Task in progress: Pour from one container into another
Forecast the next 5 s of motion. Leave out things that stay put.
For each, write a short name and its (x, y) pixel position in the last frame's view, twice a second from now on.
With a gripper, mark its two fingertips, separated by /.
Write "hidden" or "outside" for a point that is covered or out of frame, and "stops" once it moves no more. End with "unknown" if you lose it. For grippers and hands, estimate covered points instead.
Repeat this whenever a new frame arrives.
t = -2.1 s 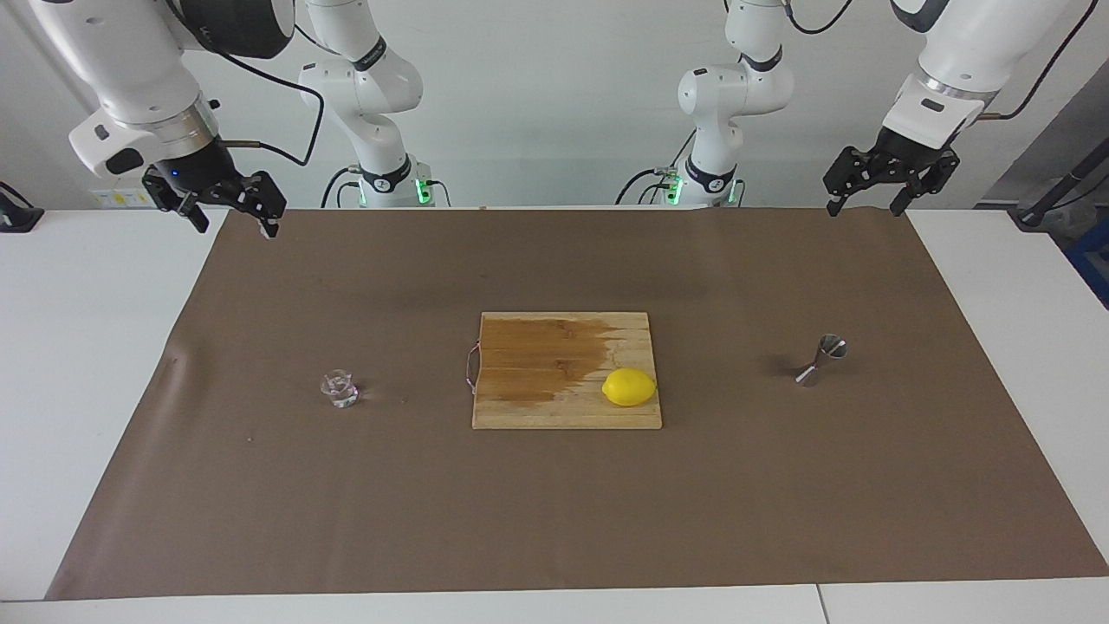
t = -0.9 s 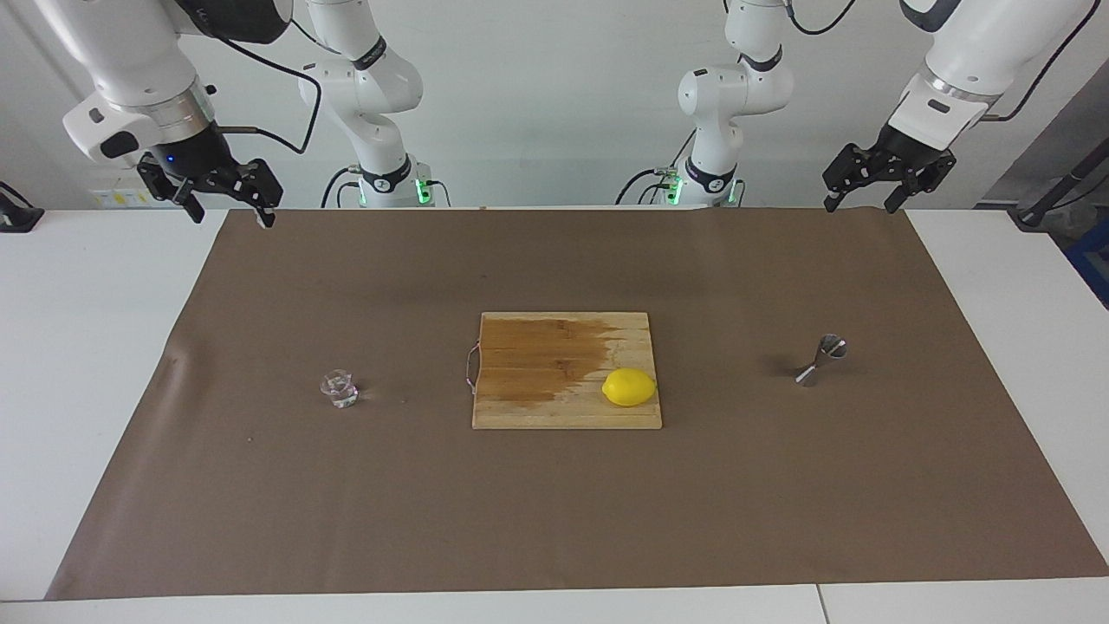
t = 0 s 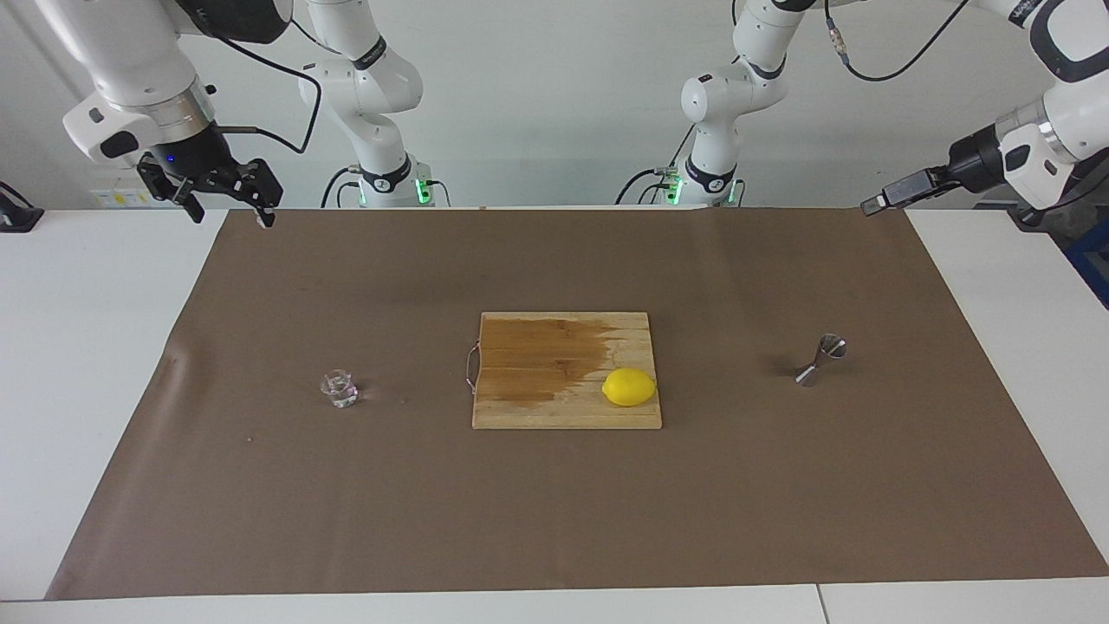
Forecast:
robot's left gripper: (869, 209)/(898, 203) (883, 234)/(892, 218) (894, 265)/(892, 239) (924, 292)/(905, 252) (927, 312)/(905, 266) (908, 338)/(890, 290) (898, 350)/(882, 303) (885, 363)/(867, 317) (866, 369)/(850, 325) (847, 371)/(833, 327) (838, 371)/(826, 326)
robot's right gripper: (202, 217)/(268, 221) (201, 218)/(267, 220) (203, 218)/(270, 220) (205, 219)/(271, 220) (206, 219)/(272, 221) (205, 220)/(272, 222) (205, 220)/(272, 221) (207, 216)/(274, 216) (204, 210)/(271, 210) (175, 227)/(240, 231) (180, 230)/(243, 237)

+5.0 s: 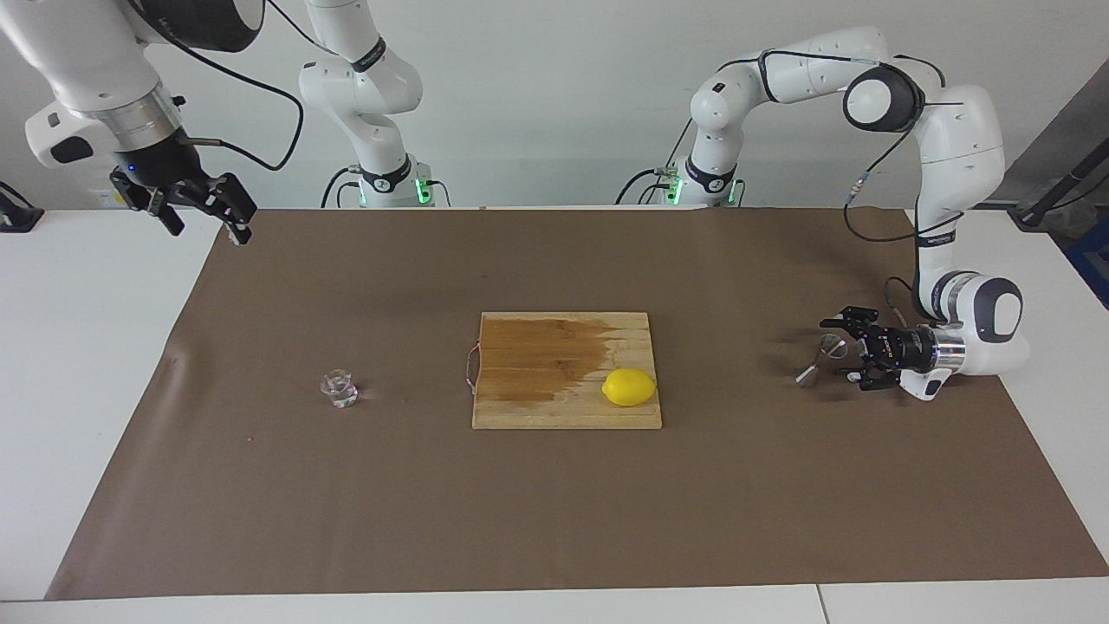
robot's right gripper: (180, 230)/(243, 237) (179, 215)/(243, 222) (180, 208)/(243, 215) (181, 208)/(245, 215) (184, 208)/(248, 216) (189, 208)/(252, 216) (194, 208)/(258, 216) (199, 209)/(263, 216) (196, 208)/(260, 215) (188, 212)/(252, 219) (189, 222)/(254, 229)

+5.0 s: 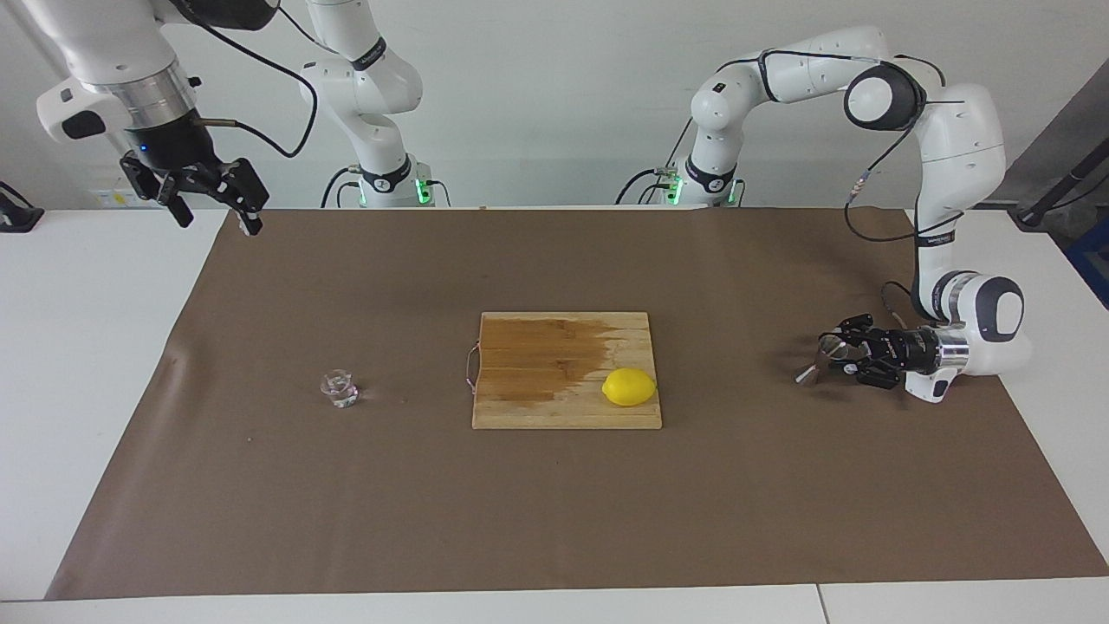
metal jigger: (820, 359) (821, 359) (818, 358) (790, 354) (735, 347) (672, 322) (619, 324) (589, 334) (571, 345) (566, 350) (558, 353)
robot's left gripper: (834, 364)/(825, 340) (834, 364)/(825, 341) (836, 361)/(827, 337) (805, 358)/(798, 334) (744, 347)/(738, 322) (678, 325)/(676, 299) (619, 323)/(617, 297) (595, 342)/(591, 316) (573, 347)/(570, 323) (566, 352)/(564, 329) (559, 355)/(557, 333)

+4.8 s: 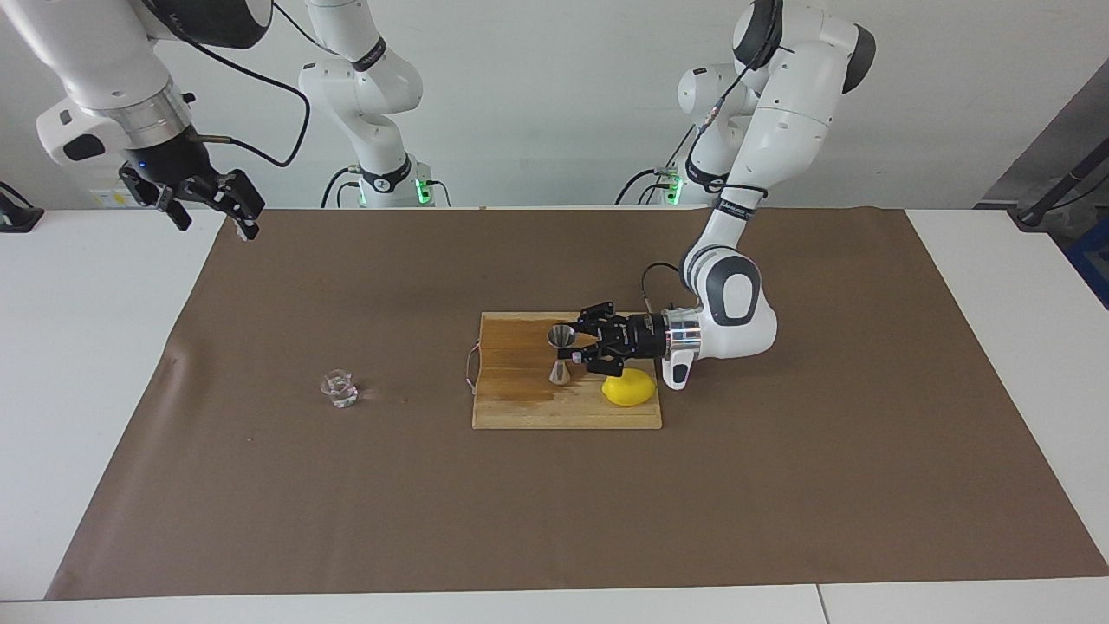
robot's left gripper: (561, 354)/(559, 332) (552, 352)/(551, 330) (556, 358)/(554, 336) (559, 366)/(556, 332) (562, 370)/(558, 328) (570, 373)/(565, 331) (599, 373)/(593, 330) (690, 365)/(685, 326) (754, 345)/(759, 313) (795, 306)/(824, 292) (799, 287)/(848, 280)
robot's right gripper: (188, 225)/(251, 233) (188, 225)/(251, 233) (188, 225)/(251, 233) (188, 225)/(251, 233) (189, 225)/(252, 233) (196, 226)/(259, 233) (200, 228)/(266, 231) (212, 246)/(278, 239) (234, 318)/(291, 287) (238, 378)/(279, 335) (260, 394)/(291, 348)

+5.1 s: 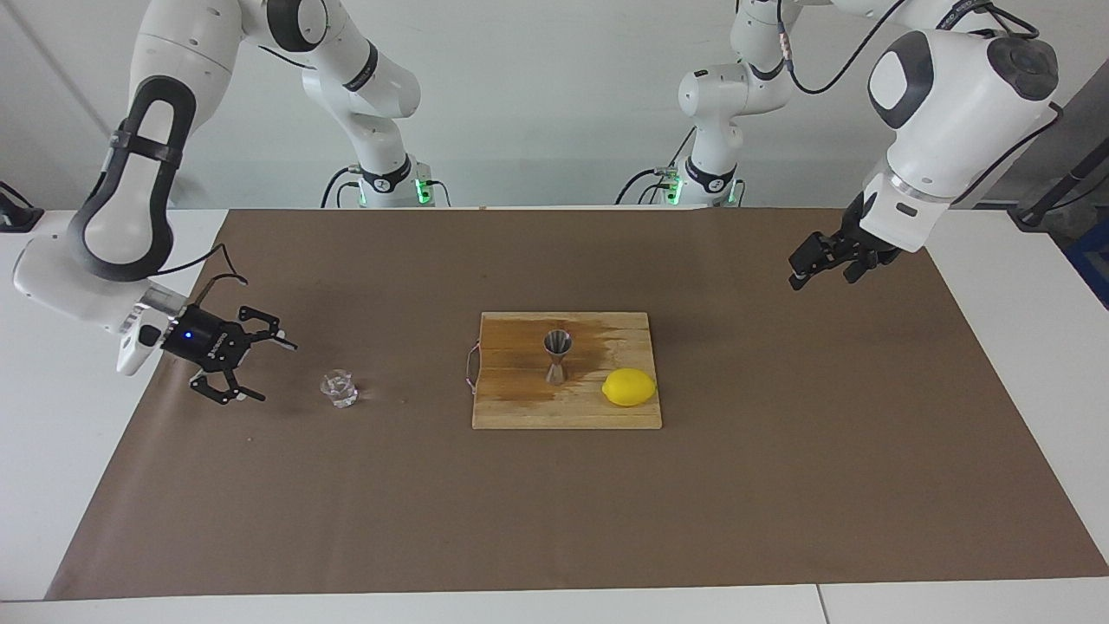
small clear glass: (340, 388) (340, 388) (340, 388) (340, 388) (340, 388) (340, 388) (340, 388) (340, 388) (338, 390) (348, 401) (408, 365)
robot's left gripper: (799, 284)/(849, 278) (809, 276)/(867, 278) (827, 262)/(884, 262) (826, 251)/(881, 251) (817, 233)/(873, 235) stops
robot's right gripper: (266, 397)/(295, 350) (292, 407)/(316, 360) (319, 413)/(340, 366) (328, 414)/(346, 367) (337, 414)/(354, 368) (342, 415)/(359, 369) (338, 415)/(355, 370) (341, 412)/(355, 374) (345, 407)/(354, 383) (350, 422)/(361, 396) (415, 390)/(425, 362)

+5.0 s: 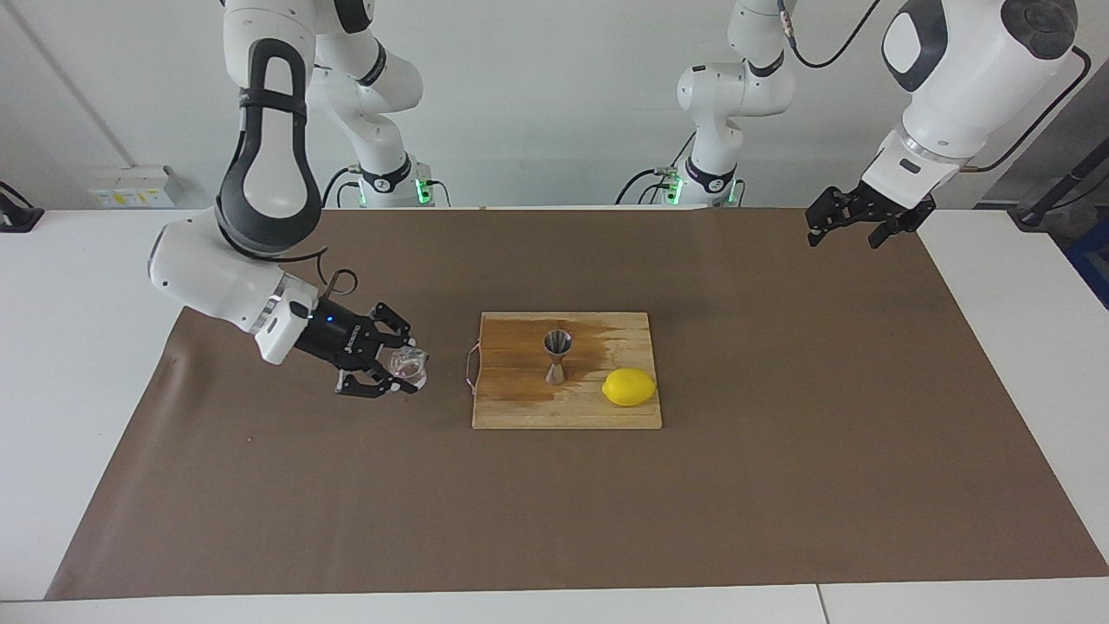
small clear glass: (407, 366) (499, 328) (523, 317) (523, 314) (531, 309) (534, 307) (536, 306) (535, 309) (542, 310) (542, 316) (546, 324)
robot's right gripper: (415, 390)/(425, 363) (514, 350)/(517, 324) (532, 341)/(532, 315) (528, 337)/(528, 313) (535, 331)/(536, 306) (534, 330)/(539, 305) (535, 328)/(541, 304) (532, 330)/(538, 306) (539, 329)/(545, 305) (535, 333)/(540, 309) (536, 339)/(542, 314)

